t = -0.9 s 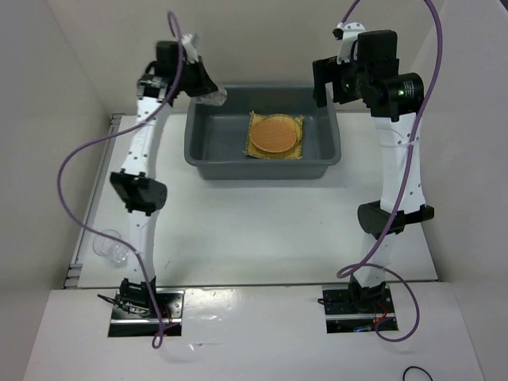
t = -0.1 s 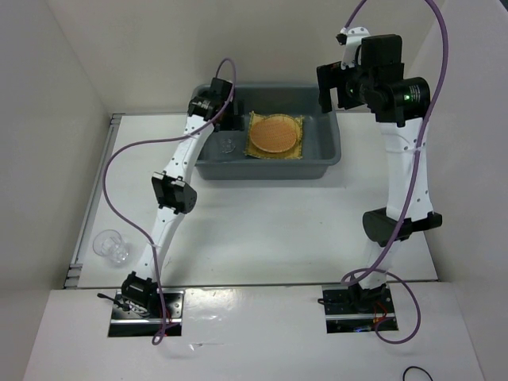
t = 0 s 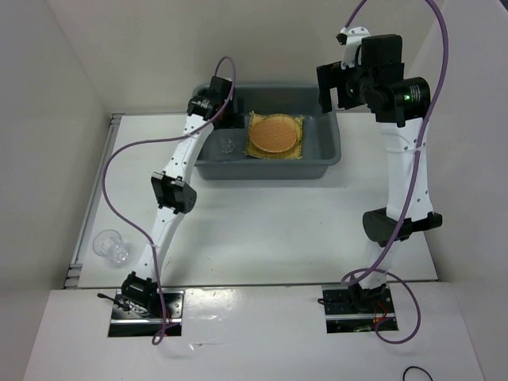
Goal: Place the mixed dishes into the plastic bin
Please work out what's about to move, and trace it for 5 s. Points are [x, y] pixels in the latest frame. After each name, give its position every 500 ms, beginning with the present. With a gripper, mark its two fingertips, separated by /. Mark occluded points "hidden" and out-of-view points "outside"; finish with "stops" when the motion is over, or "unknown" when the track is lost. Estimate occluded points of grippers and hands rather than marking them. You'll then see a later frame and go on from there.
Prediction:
clear plastic cup: [110, 247] [110, 247] [110, 247] [110, 247] [117, 215] [128, 164] [200, 122] hidden hidden [225, 137] [225, 137]
robot's left gripper: [218, 127]/[241, 126] [150, 98]/[177, 75] [107, 213]/[120, 190] [118, 238]/[128, 216] [125, 234]/[127, 229] [127, 157]/[127, 157] [220, 101]/[220, 101] [235, 154]/[235, 154] [231, 159]/[233, 159] [212, 115]/[238, 112] [189, 97]/[222, 92]
robot's right gripper: [320, 100]/[352, 91] [311, 97]/[341, 88] [304, 98]/[333, 89] [304, 98]/[333, 89] [303, 99]/[332, 90] [301, 102]/[329, 93] [301, 101]/[329, 92] [303, 100]/[331, 91] [305, 101]/[334, 92] [312, 110]/[312, 110] [266, 134]/[266, 134]

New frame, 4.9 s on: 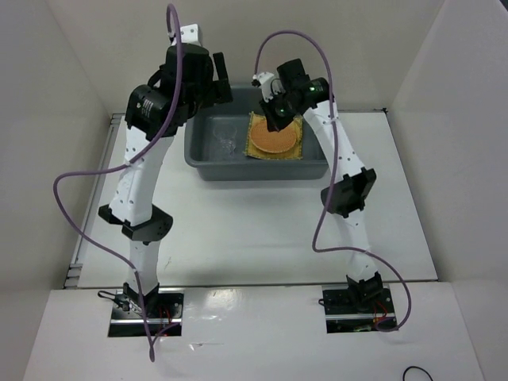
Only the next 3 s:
robot's left gripper: [192, 93]/[224, 87] [154, 146]/[187, 140] [137, 164]/[169, 152] [135, 171]/[166, 159] [135, 175]/[166, 163] [131, 179]/[162, 166] [137, 187]/[166, 175]
robot's right gripper: [270, 130]/[270, 130] [250, 147]/[250, 147] [246, 157]/[246, 157] [260, 149]/[260, 149] [256, 150]/[256, 150] [270, 139]/[270, 139] [251, 131]/[272, 122]

